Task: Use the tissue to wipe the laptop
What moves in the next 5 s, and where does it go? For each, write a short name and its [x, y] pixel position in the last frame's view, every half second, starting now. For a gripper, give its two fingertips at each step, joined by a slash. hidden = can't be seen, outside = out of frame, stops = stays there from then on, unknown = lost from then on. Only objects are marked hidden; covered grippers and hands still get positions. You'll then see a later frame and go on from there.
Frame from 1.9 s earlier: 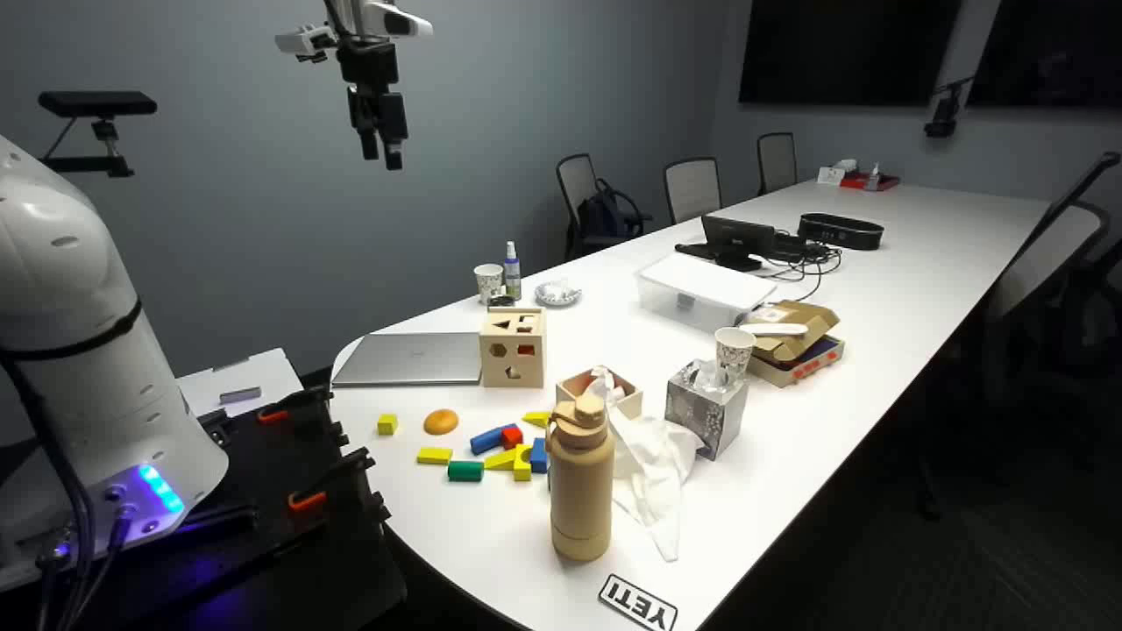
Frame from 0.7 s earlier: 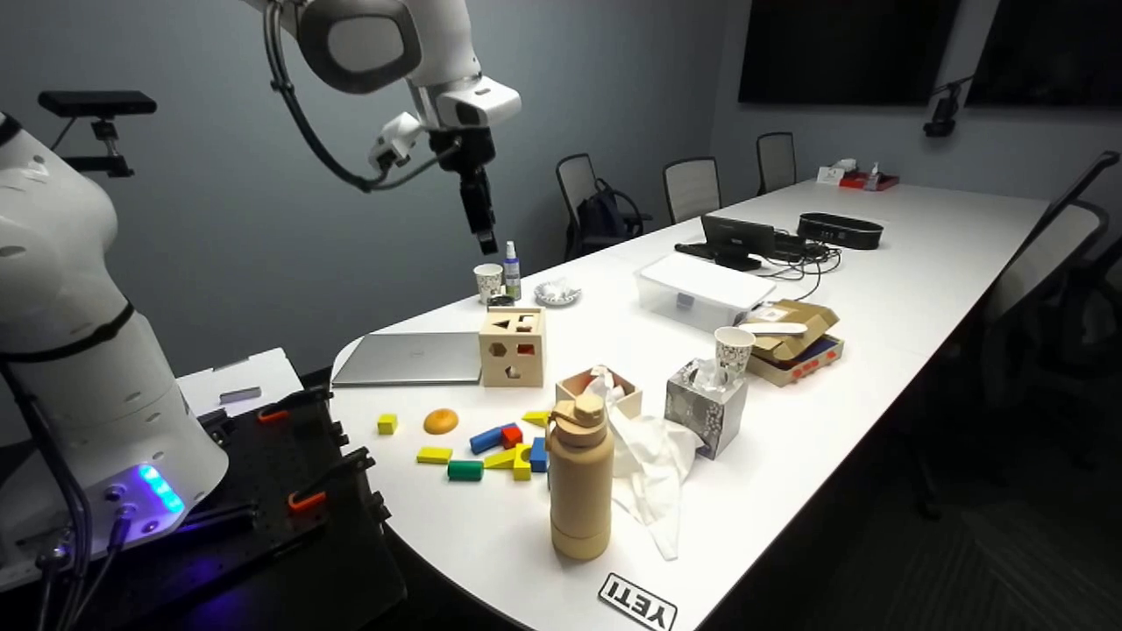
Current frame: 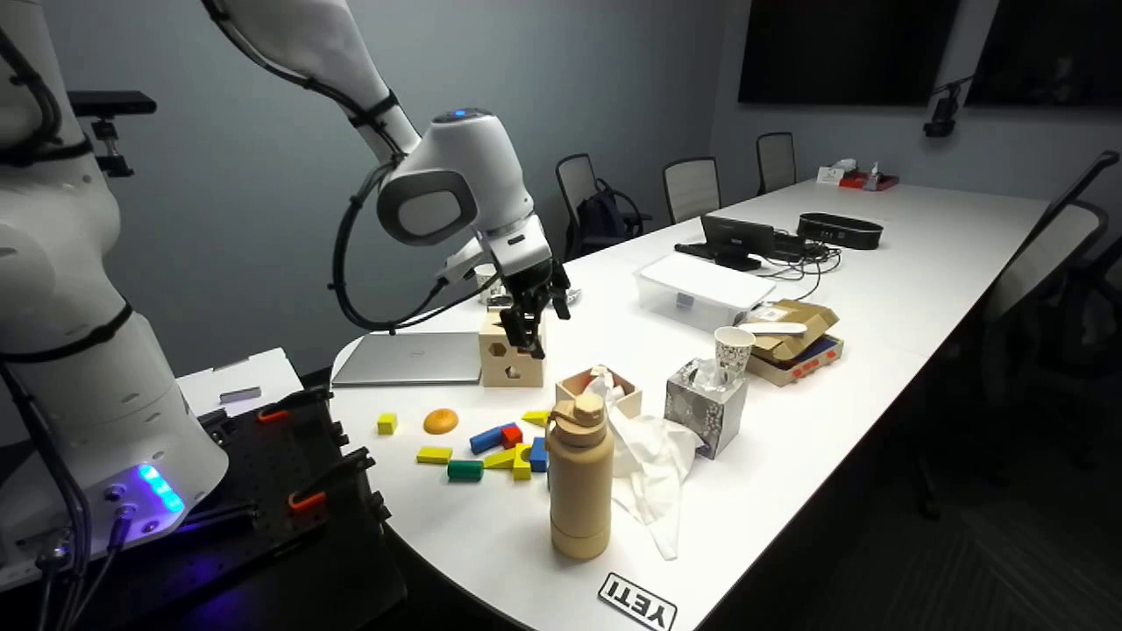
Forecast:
white tissue: [608, 398] [608, 398] [608, 398] [608, 398] [612, 405] [621, 420] [629, 427] [627, 413] [600, 356] [557, 333] [515, 331]
gripper: [541, 356]/[564, 319] [551, 358]/[580, 324] [574, 364]/[606, 334] [598, 381]/[635, 362] [592, 411]/[632, 402] [596, 428]/[627, 422] [615, 423]/[622, 422] [620, 402]/[620, 402] [592, 345]/[593, 345] [547, 325]/[548, 325] [508, 325]/[508, 324]

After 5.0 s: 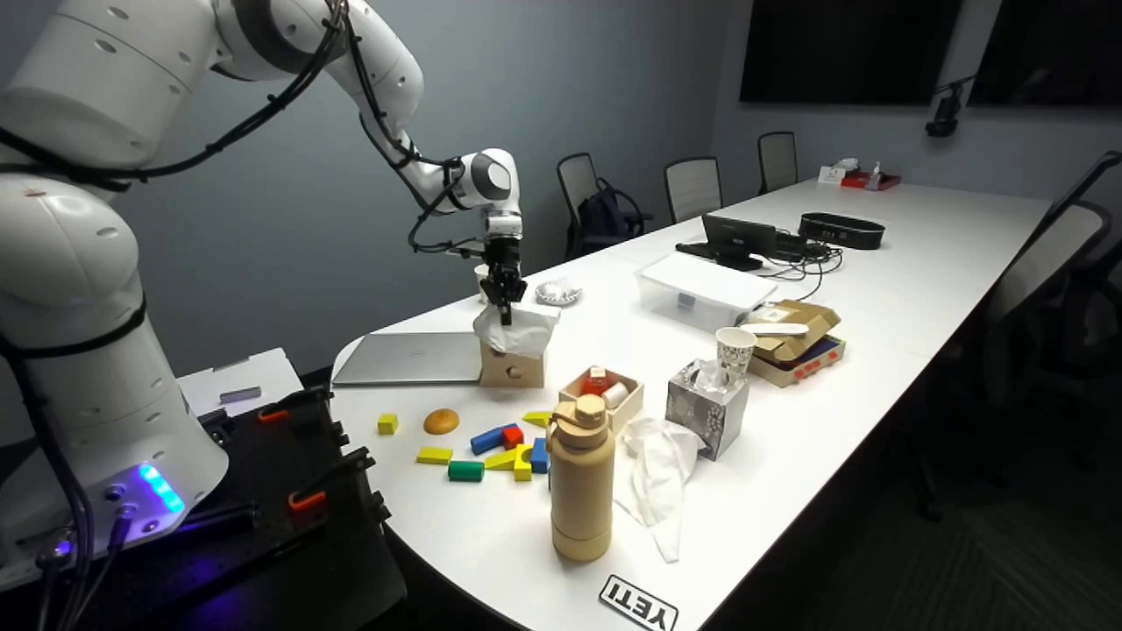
white tissue: [515, 331] [512, 332] [501, 331] [460, 329] [444, 340] [446, 341] [440, 331] [408, 324] [396, 324] [386, 333] [378, 345]
gripper: [508, 325]/[508, 324] [506, 325]/[507, 325] [496, 325]/[496, 325] [454, 325]/[454, 325] [440, 337]/[440, 337] [459, 345]/[459, 345] [447, 333]/[447, 333] [417, 332]/[417, 332] [404, 334]/[404, 334] [389, 341]/[389, 341] [372, 355]/[372, 355]

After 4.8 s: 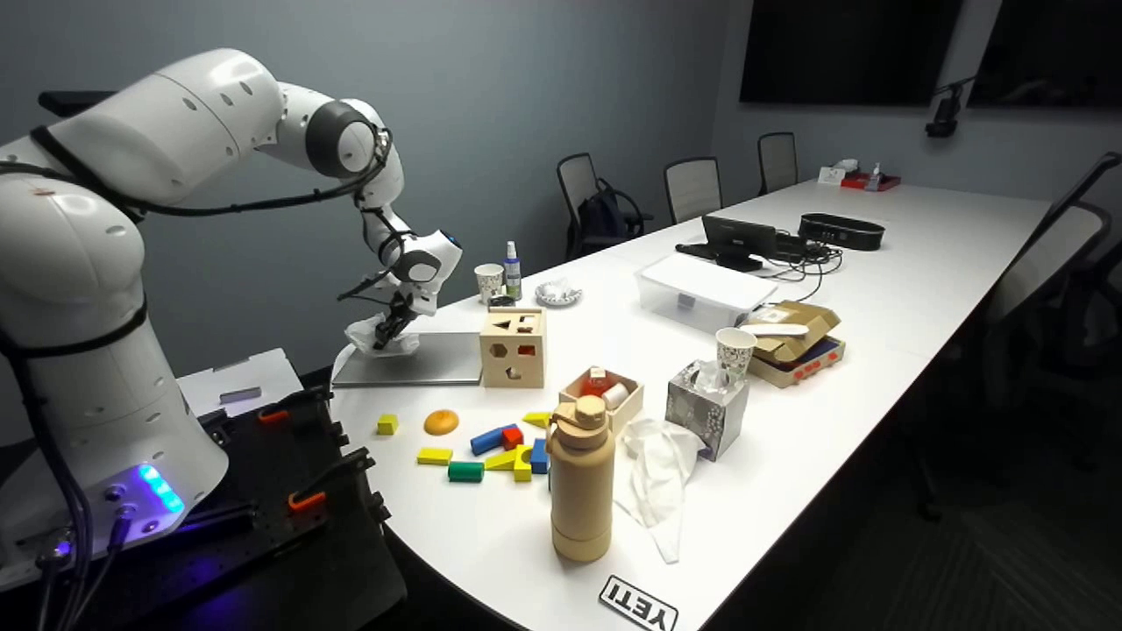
white tissue: [380, 338] [375, 354] [383, 373] [407, 382] [441, 370] [446, 363] [450, 357] [447, 350] [439, 341] [433, 334] [434, 331]
gripper: [379, 349]/[379, 349] [366, 363]/[367, 363] [370, 375]/[371, 375] [402, 382]/[403, 382] [449, 368]/[450, 368] [453, 365]/[454, 365] [458, 356]/[458, 355] [455, 351]/[455, 351] [446, 344]/[446, 344] [428, 340]/[428, 339] [410, 353]/[410, 353]

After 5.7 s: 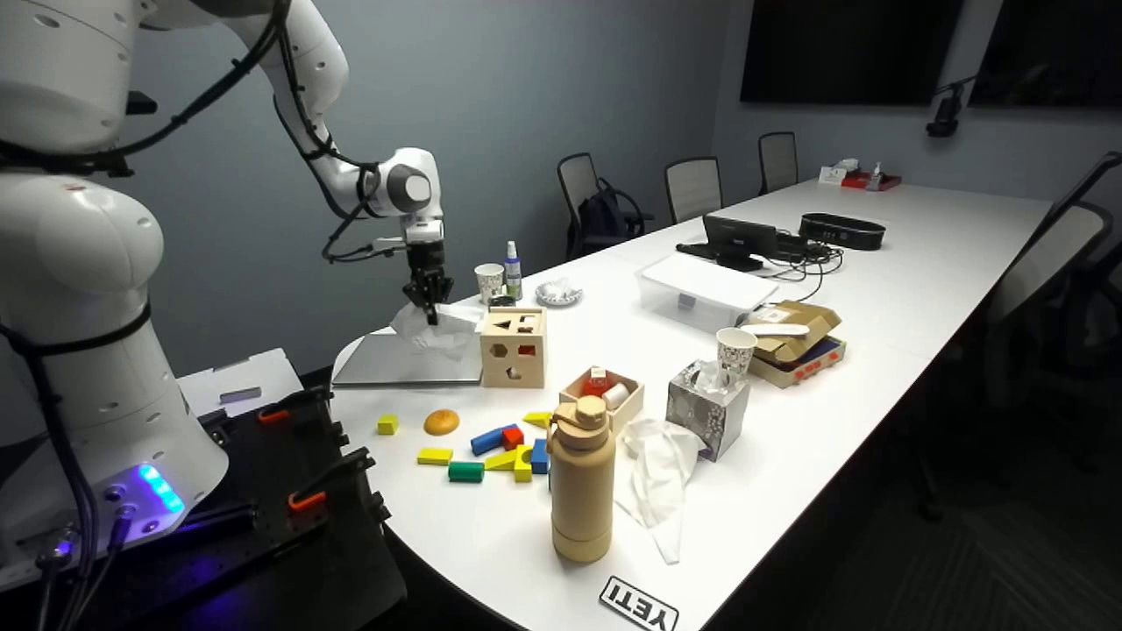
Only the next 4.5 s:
white tissue: [435, 328] [498, 299] [555, 306] [614, 325] [662, 350] [671, 387] [669, 413] [665, 433] [661, 444] [661, 447]
gripper: [435, 323]/[435, 323] [490, 294]/[491, 294] [539, 301]/[539, 301] [606, 322]/[607, 322] [653, 345]/[654, 345] [663, 378]/[664, 378] [660, 407]/[661, 407] [656, 411]/[663, 408] [631, 390]/[661, 382] [578, 323]/[612, 313]

